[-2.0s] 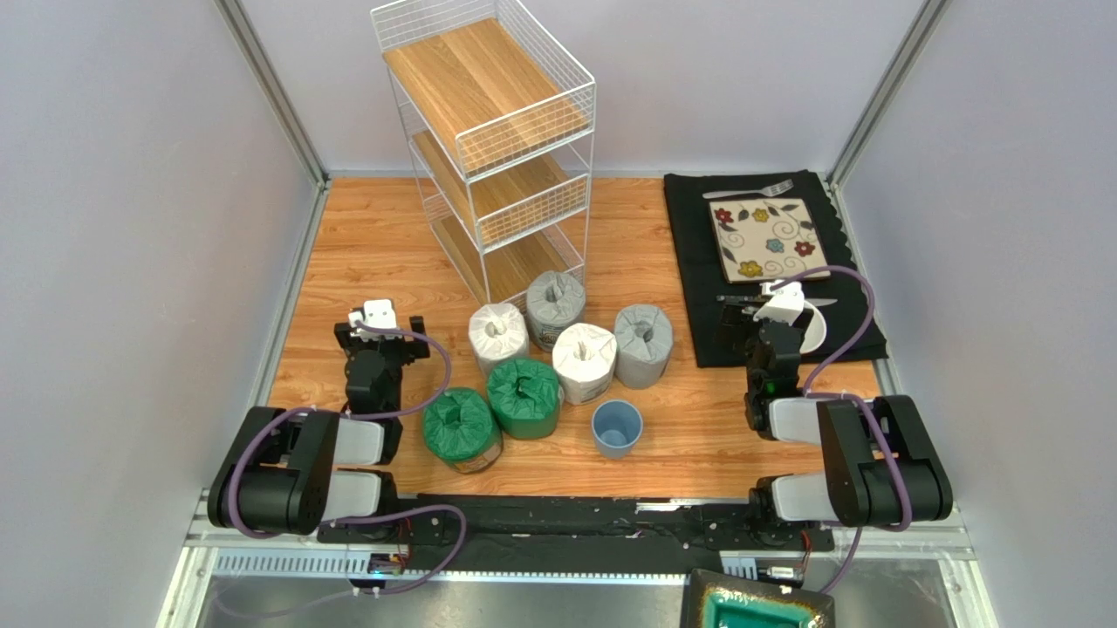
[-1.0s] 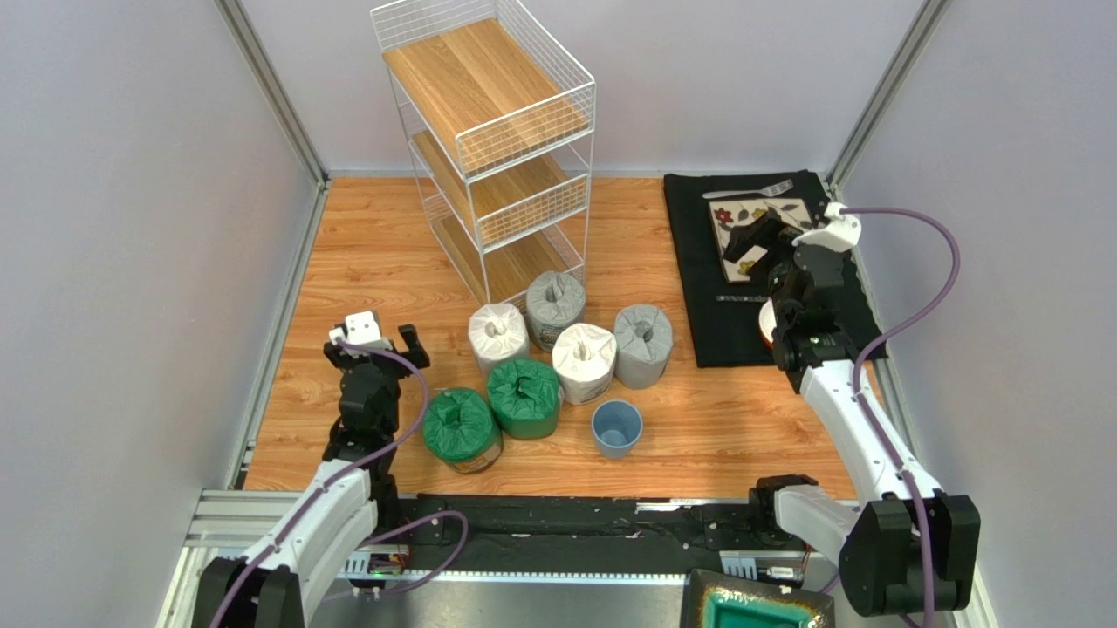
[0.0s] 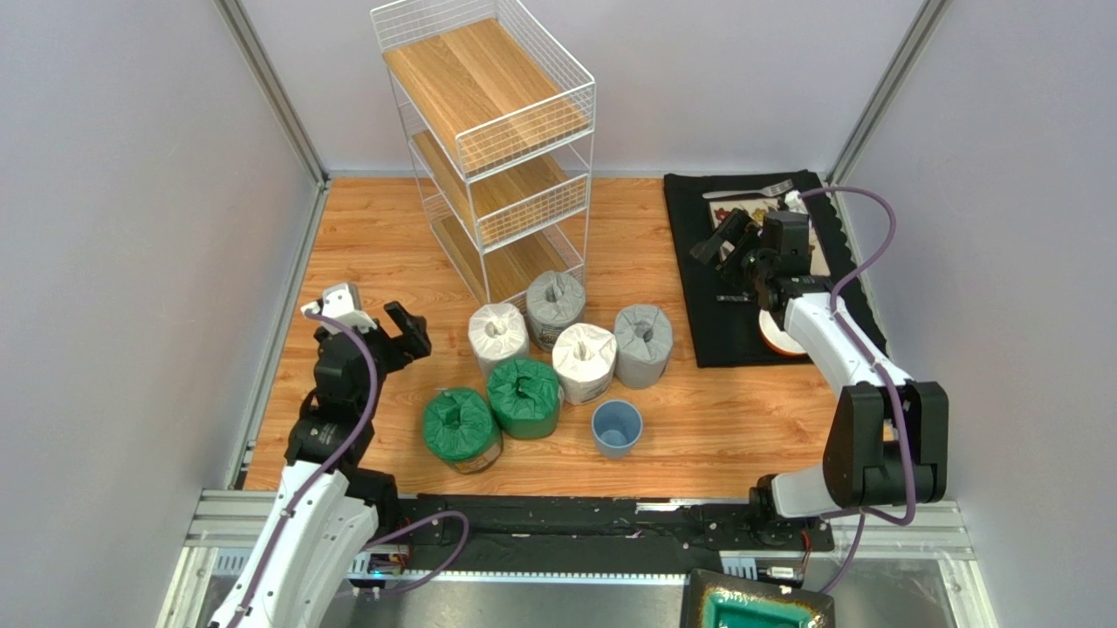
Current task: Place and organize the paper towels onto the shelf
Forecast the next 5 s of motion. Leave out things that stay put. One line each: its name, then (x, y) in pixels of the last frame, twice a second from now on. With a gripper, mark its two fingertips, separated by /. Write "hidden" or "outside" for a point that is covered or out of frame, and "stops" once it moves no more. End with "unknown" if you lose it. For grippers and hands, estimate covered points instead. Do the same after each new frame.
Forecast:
green-wrapped roll with orange label: (463, 429) (463, 429) (463, 429) (463, 429) (463, 429) (463, 429) (460, 424) (456, 413) (440, 355) (411, 268) (386, 177)
robot's left gripper: (377, 334)/(421, 319) (394, 379)/(435, 365) (408, 395)/(446, 383) (409, 426)/(447, 416) (413, 433)/(450, 423) (416, 429)/(451, 419) (425, 424)/(447, 418) (428, 414)/(442, 410) (406, 357)/(421, 354) (371, 269)/(389, 266) (353, 168)/(373, 165)
robot's right gripper: (695, 250)/(730, 277) (692, 257)/(728, 283) (687, 268)/(723, 293) (685, 273)/(721, 297) (685, 274)/(720, 298) (685, 274)/(720, 298) (685, 275)/(720, 298) (684, 276)/(719, 300) (684, 277)/(718, 301) (680, 270)/(712, 294) (685, 264)/(719, 287)

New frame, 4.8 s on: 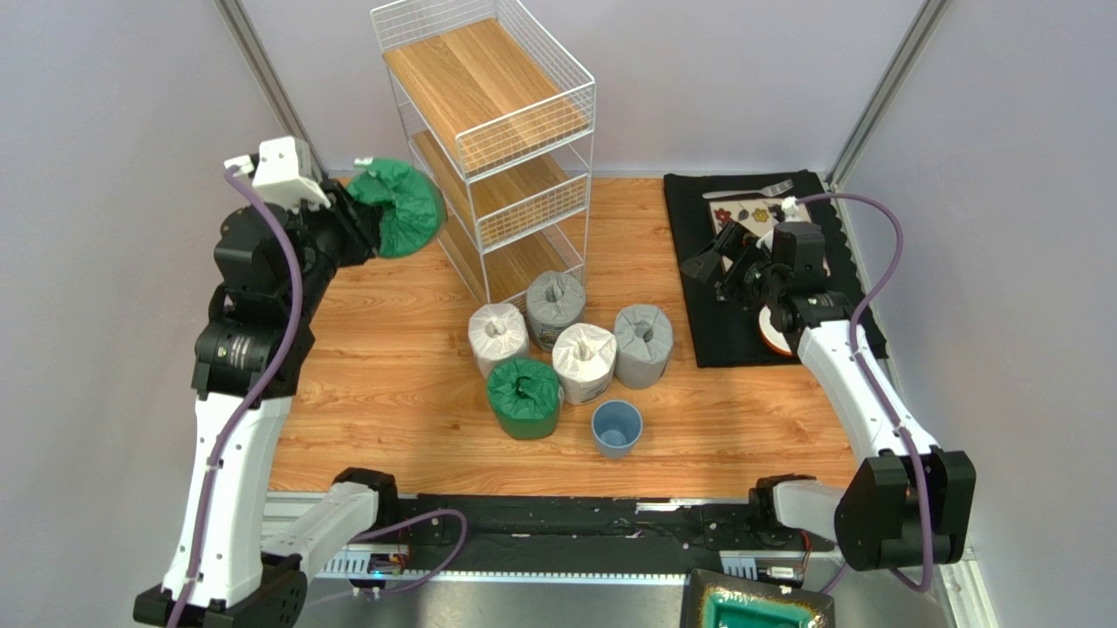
green-wrapped roll with orange label: (394, 209) (367, 104) (384, 36) (395, 20) (405, 17) (409, 24) (410, 29) (408, 35) (417, 36) (424, 37) (441, 30)
robot's left gripper: (359, 209)/(378, 206) (327, 107)/(349, 104) (351, 27)/(372, 23) (352, 16)/(369, 10) (360, 14)/(375, 7) (369, 27)/(384, 20) (369, 27)/(385, 20) (367, 36)/(386, 28) (371, 30)/(391, 21) (376, 26)/(397, 16) (376, 23)/(400, 11)

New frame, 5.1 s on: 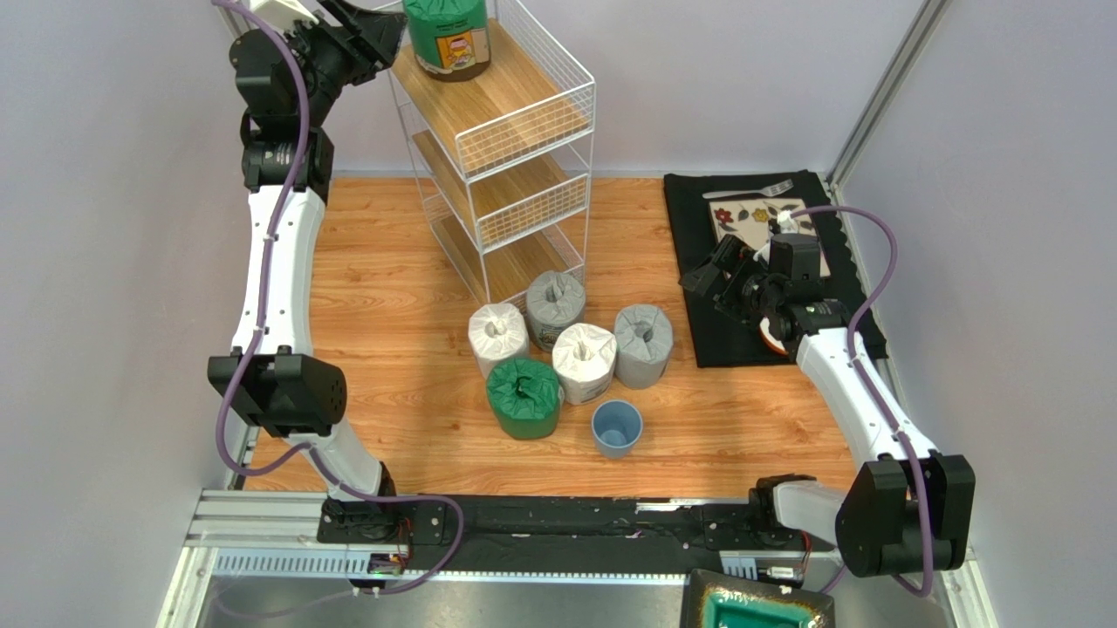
robot's left gripper: (378, 25)/(402, 13) (378, 78)/(404, 66) (363, 209)/(395, 199) (427, 354)/(452, 345) (465, 378)/(489, 376) (470, 392)/(502, 389) (483, 393)/(516, 394) (487, 390)/(521, 391) (481, 381)/(517, 380) (486, 384)/(521, 383) (497, 382)/(523, 383)

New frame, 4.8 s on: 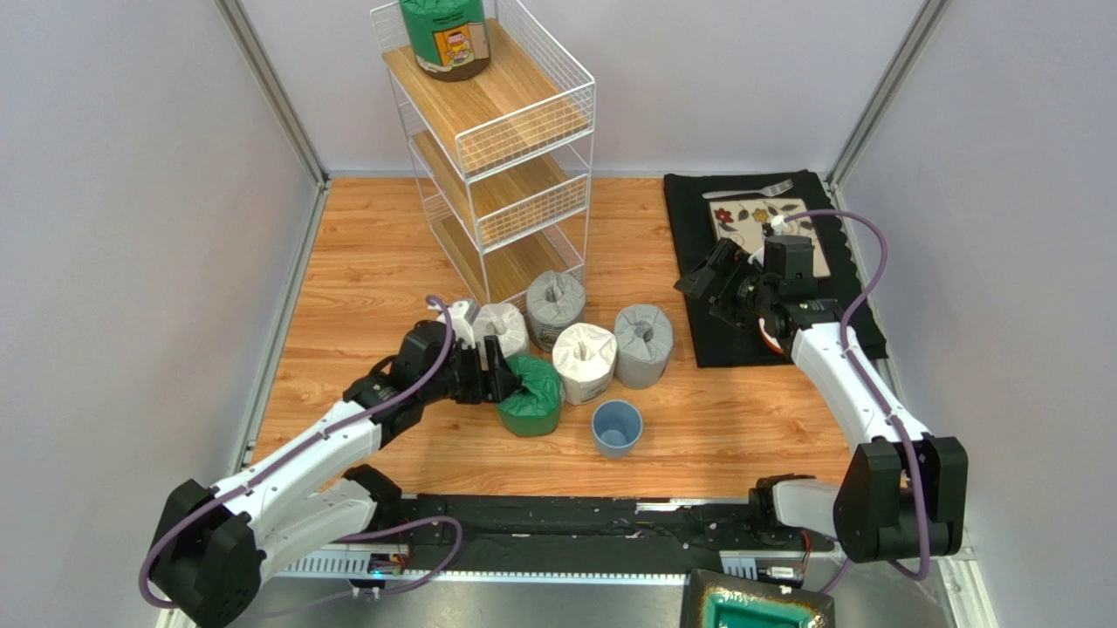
green-wrapped roll with white label: (529, 396) (527, 396) (530, 341) (532, 262) (532, 130) (486, 33) (447, 15) (451, 34) (454, 57) (456, 68) (459, 68)
robot's left gripper: (493, 383)/(521, 383) (500, 381)/(519, 383) (501, 349)/(519, 352) (494, 239)/(512, 248) (488, 92)/(511, 105) (445, 7)/(473, 15) (394, 2)/(418, 2) (405, 30)/(426, 28) (410, 52)/(430, 50) (413, 65)/(433, 62) (406, 61)/(439, 56)

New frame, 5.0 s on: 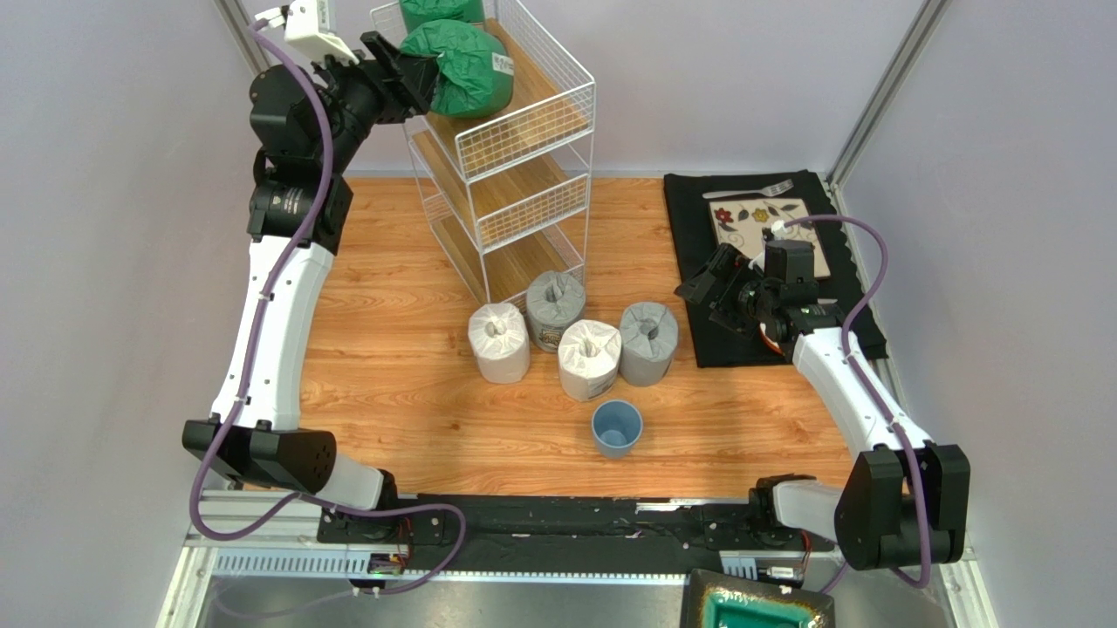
robot's left gripper: (406, 61)/(439, 56) (413, 47)/(444, 41) (416, 32)/(445, 25) (410, 11)/(436, 4) outside outside outside outside outside outside outside

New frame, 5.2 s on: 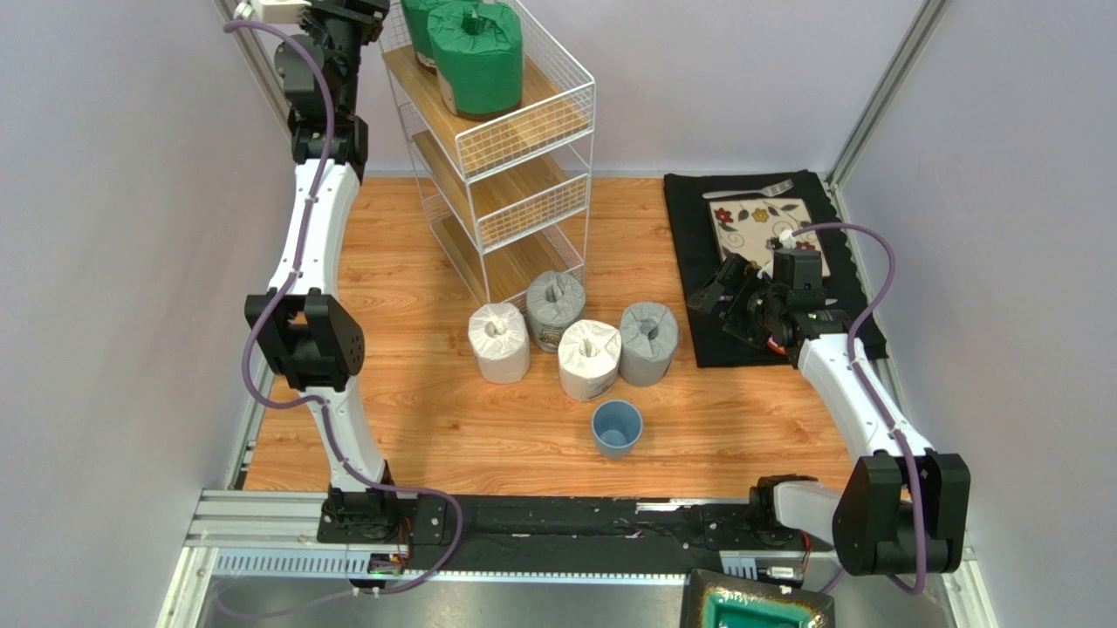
robot's left gripper: outside outside outside outside outside outside (407, 6)/outside (380, 20)/(395, 2) (360, 134)/(384, 115) (391, 260)/(421, 242) (443, 348)/(476, 335)

